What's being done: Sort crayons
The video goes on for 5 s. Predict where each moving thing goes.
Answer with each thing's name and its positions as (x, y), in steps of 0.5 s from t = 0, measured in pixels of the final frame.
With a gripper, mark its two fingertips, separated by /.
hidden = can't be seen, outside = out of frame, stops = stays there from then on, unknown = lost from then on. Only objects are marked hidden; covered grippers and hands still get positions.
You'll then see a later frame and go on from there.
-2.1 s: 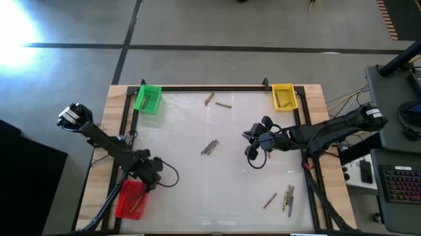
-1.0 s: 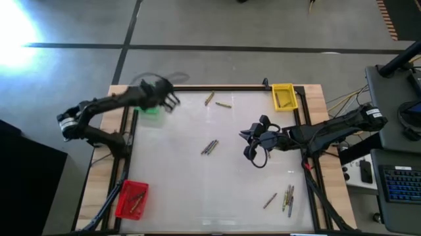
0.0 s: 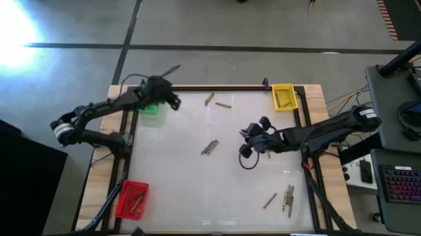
robot's left gripper: (173, 92)/(178, 96) (197, 121)/(199, 127) (197, 129)/(200, 135) (196, 129)/(198, 135) (196, 128)/(198, 134) (195, 127)/(198, 134) (194, 127)/(197, 133) (197, 131)/(200, 137) (197, 131)/(200, 136) (200, 128)/(203, 133) (209, 132)/(210, 137)
robot's right gripper: (240, 132)/(241, 131) (222, 132)/(223, 130) (210, 122)/(212, 118) (227, 97)/(229, 94) (227, 107)/(229, 104) (229, 106)/(229, 106) (240, 94)/(240, 94) (264, 87)/(264, 86) (281, 93)/(282, 93) (284, 100)/(288, 97) (277, 121)/(281, 118)

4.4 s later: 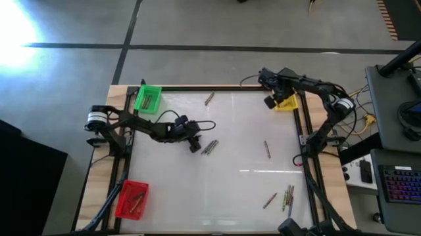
dark crayon: (291, 206) (291, 206) (291, 206) (291, 206) hidden hidden hidden hidden (271, 140) hidden hidden
bunch of yellowish crayons: (288, 197) (288, 197) (288, 197) (288, 197) hidden hidden (276, 194) stops
robot's left gripper: (198, 130)/(201, 135) (207, 131)/(209, 136) (214, 136)/(216, 141) (214, 137)/(215, 141) (214, 136)/(215, 140) (214, 134)/(215, 139) (214, 133)/(215, 138) (214, 133)/(215, 137) (214, 132)/(215, 137) (212, 132)/(214, 137) (208, 129)/(210, 134)
robot's right gripper: (283, 98)/(287, 96) (279, 115)/(283, 112) (279, 152)/(282, 149) (295, 184)/(298, 180) (292, 206)/(295, 202) (292, 212)/(295, 208) (292, 212)/(292, 210) (281, 182)/(281, 182) (274, 115)/(274, 115) (283, 93)/(283, 93) (283, 88)/(283, 88)

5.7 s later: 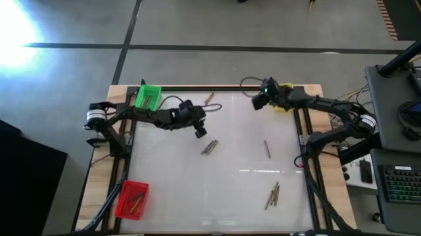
green crayon: (209, 98) hidden hidden hidden hidden hidden hidden hidden (149, 102) hidden (149, 102)
orange crayon: (210, 99) hidden hidden hidden hidden (227, 106) stops
robot's left gripper: (203, 115)/(205, 119) (201, 94)/(204, 97) (205, 95)/(208, 98) (208, 99)/(210, 101) (206, 102)/(206, 102) (191, 106)/(191, 106) (169, 103)/(169, 103) (151, 98)/(152, 98) (151, 98)/(157, 99) (198, 111)/(201, 115) (206, 138)/(208, 144)
robot's right gripper: (261, 97)/(267, 94) (239, 116)/(243, 113) (238, 120)/(242, 117) (243, 122)/(246, 118) (243, 124)/(246, 120) (243, 124)/(245, 121) (243, 123)/(245, 120) (241, 127)/(243, 124) (241, 127)/(244, 124) (241, 127)/(244, 124) (254, 143)/(258, 141)

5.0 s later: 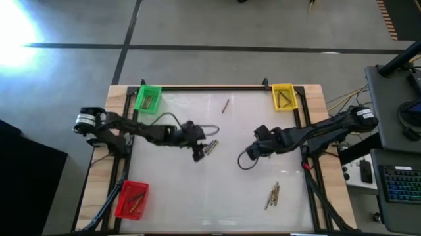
brown crayon: (269, 201) (269, 201) (261, 205) (254, 209) (249, 212) hidden hidden hidden hidden (256, 212) (257, 212)
purple crayon: (267, 149) hidden hidden hidden hidden (305, 217) stops
robot's left gripper: (206, 138)/(208, 144) (203, 146)/(205, 151) (202, 145)/(203, 151) (201, 149)/(202, 154) (203, 153)/(205, 159) stops
robot's right gripper: (254, 143)/(258, 141) (267, 146)/(271, 144) (267, 150)/(270, 148) (273, 182)/(276, 179) (262, 204)/(264, 202) (277, 209)/(278, 206) (272, 211)/(274, 209) (270, 211)/(272, 209) (264, 201)/(264, 201) (257, 158)/(257, 158) (274, 107)/(274, 107)

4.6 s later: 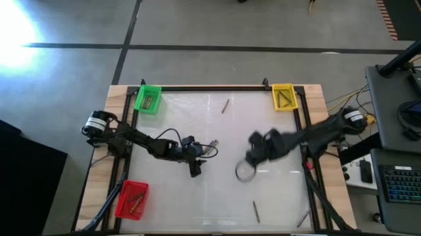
red crayon: (207, 147) (207, 147) (207, 147) (207, 147) (207, 147) (207, 147) hidden (165, 168) (148, 184) hidden hidden
light green crayon: (213, 147) (213, 147) (213, 147) (213, 147) (213, 148) (212, 150) (215, 155) (218, 160) (219, 164) stops
robot's left gripper: (205, 155)/(206, 161) (205, 154)/(206, 159) (203, 151)/(204, 157) (202, 151)/(203, 157) (203, 148)/(205, 154) (204, 145)/(205, 149) (199, 144)/(199, 144) (162, 169)/(162, 169) (140, 187)/(140, 187) (135, 190)/(135, 192) (133, 188)/(135, 195)
robot's right gripper: (257, 146)/(257, 146) (276, 102)/(276, 102) (283, 87)/(285, 86) (270, 101)/(276, 99) (257, 136)/(262, 132) (253, 156)/(257, 151) (253, 154)/(257, 151) (254, 157)/(258, 154) (253, 157)/(257, 154) (249, 159)/(253, 154) (237, 168)/(239, 163)

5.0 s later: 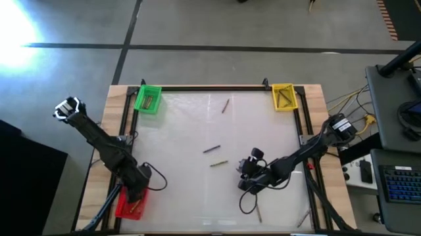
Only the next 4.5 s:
light green crayon: (219, 164) (219, 164) (218, 164) (218, 164) (215, 161) (213, 164) (211, 167) (210, 168) hidden hidden
robot's left gripper: (133, 188)/(135, 195) (175, 171)/(175, 180) (188, 162)/(189, 169) (190, 162)/(191, 169) (191, 159)/(192, 166) (193, 158)/(194, 165) (197, 159)/(198, 168) (207, 164)/(208, 174) (210, 169)/(210, 171) (202, 167)/(202, 167)
robot's right gripper: (237, 168)/(239, 163) (227, 167)/(228, 161) (224, 163)/(226, 157) (223, 164)/(225, 159) (223, 164)/(223, 164) (221, 166)/(221, 166) (217, 168)/(217, 168) stops

